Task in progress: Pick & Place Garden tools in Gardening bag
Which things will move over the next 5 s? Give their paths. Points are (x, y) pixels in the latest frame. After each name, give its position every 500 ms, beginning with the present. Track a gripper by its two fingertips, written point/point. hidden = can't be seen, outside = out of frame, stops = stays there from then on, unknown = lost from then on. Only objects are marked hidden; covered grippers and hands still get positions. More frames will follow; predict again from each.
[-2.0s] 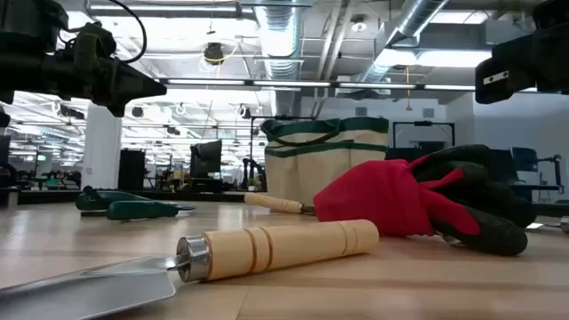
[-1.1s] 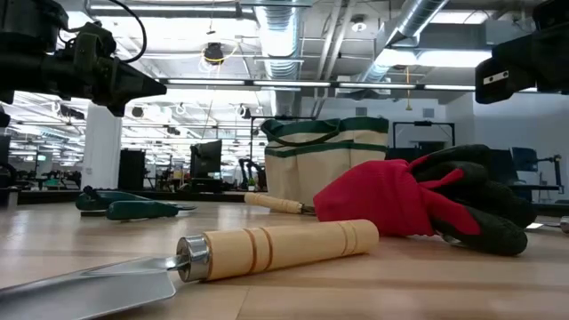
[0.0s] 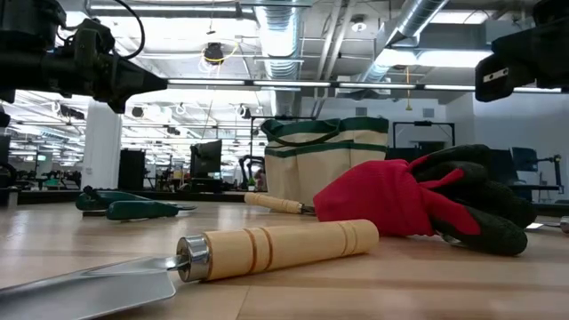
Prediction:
green pruning shears: (135, 205) (135, 205) (135, 205) (135, 205) (135, 205) (135, 205) (135, 205) (135, 205) (136, 205) (140, 203) (161, 162)
robot's left gripper: (168, 87)/(168, 87) (168, 85)/(168, 85) (168, 75)/(168, 75) (168, 69)/(168, 69) (183, 92)/(183, 92) (143, 118)/(143, 118) (125, 153)/(126, 152) (124, 188)/(136, 180) (127, 210)/(140, 205) (142, 208)/(147, 207) (149, 168)/(152, 166)
robot's right gripper: (493, 44)/(493, 44) (493, 44)/(493, 44) (493, 45)/(493, 45) (493, 45)/(493, 45) (474, 56)/(474, 56) stops

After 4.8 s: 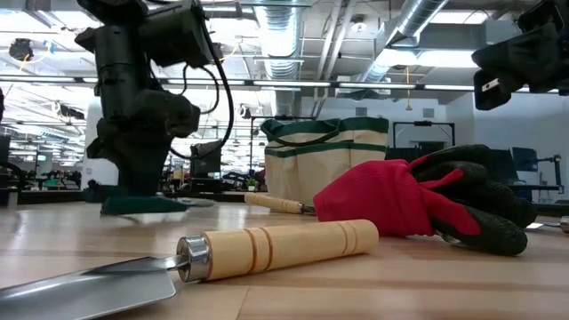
green pruning shears: (146, 200) (185, 106) (229, 28) (307, 49) (332, 36) (336, 59) (336, 98) (327, 124) hidden hidden hidden
robot's left gripper: (144, 200)/(147, 198) (173, 105)/(175, 102) (228, 27)/(229, 26) (297, 50)/(297, 52) (322, 24)/(322, 27) (325, 57)/(325, 59) (324, 100)/(324, 102) (309, 122)/(309, 124) (305, 128)/(304, 131) stops

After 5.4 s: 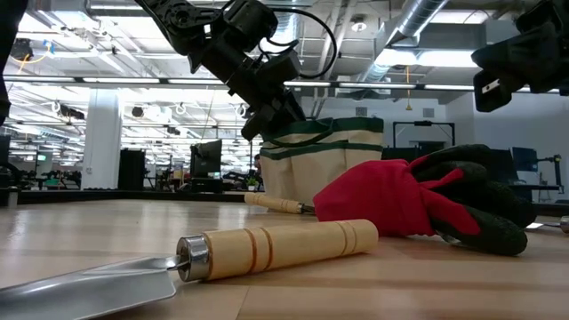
red and black gardening gloves: (425, 199) (425, 199) (425, 199) (425, 199) (425, 199) (425, 199) (425, 199) (425, 199) (426, 192) (418, 177) (372, 136)
robot's left gripper: (307, 126)/(306, 132) (312, 103)/(312, 106) (293, 6)/(293, 6) outside outside outside outside outside outside outside (199, 1)/(199, 1)
robot's right gripper: (472, 57)/(472, 57) (472, 57)/(472, 57) (472, 57)/(472, 57) (472, 57)/(472, 57) (469, 53)/(469, 53) (462, 71)/(462, 71) (479, 23)/(479, 23) (504, 120)/(467, 138) (470, 176)/(440, 184) (455, 129)/(454, 129) (376, 15)/(376, 15)

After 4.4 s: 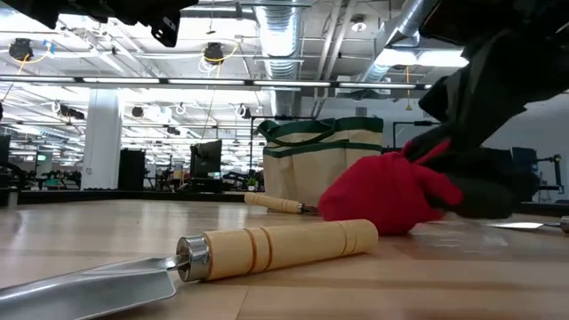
red and black gardening gloves: (427, 185) (381, 144) (335, 103) (310, 123) (318, 131) (320, 114) (327, 135) hidden hidden hidden hidden
robot's left gripper: outside (199, 1)/(199, 0) (199, 1)/(199, 1) (199, 1)/(199, 1) (199, 2)/(199, 1) (199, 2)/(199, 2) (198, 9)/(198, 9) stops
robot's right gripper: (455, 143)/(453, 144) (394, 18)/(393, 18) (340, 42)/(340, 42) (327, 113)/(327, 113) (337, 119)/(337, 119) (340, 101)/(340, 101) (339, 120)/(339, 120) (331, 113)/(329, 113) (345, 70)/(344, 71) (401, 43)/(401, 43) (419, 68)/(419, 68)

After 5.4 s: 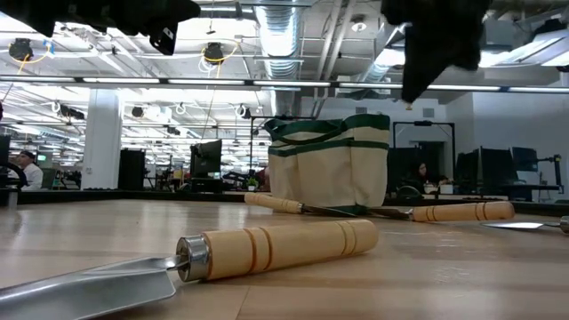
wooden-handled garden fork: (441, 212) (441, 212) (441, 212) (441, 212) (444, 211) (459, 211) (464, 214) (464, 214) (462, 213) (454, 213) (460, 213)
robot's right gripper: (401, 101)/(401, 101) (392, 167)/(392, 167) (368, 181)/(368, 181) (364, 183)/(369, 182) (369, 201)/(380, 197) (383, 212)/(391, 207) (429, 186)/(434, 185) (449, 186)/(455, 183) (482, 209)/(493, 199) (488, 217)/(494, 212) (492, 215)/(495, 212)

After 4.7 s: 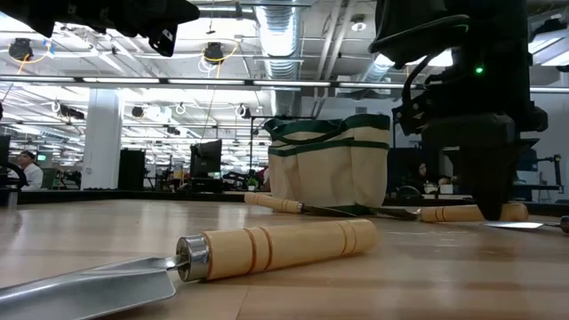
wooden-handled garden fork: (450, 213) (467, 213) (481, 212) (481, 212) (481, 213) (475, 205) (445, 152) (410, 90) (388, 74) (344, 79) (317, 94)
shiny pointed trowel: (547, 225) (552, 225) (556, 225) stops
robot's right gripper: (488, 216)/(493, 212) (512, 210)/(513, 208) (505, 174)/(505, 174) (493, 190)/(493, 184) (506, 225)/(502, 218) (502, 223)/(500, 220) (476, 161)/(474, 160) (430, 84)/(429, 84) (411, 83)/(411, 82) (335, 86)/(337, 85) (330, 119)/(332, 119)

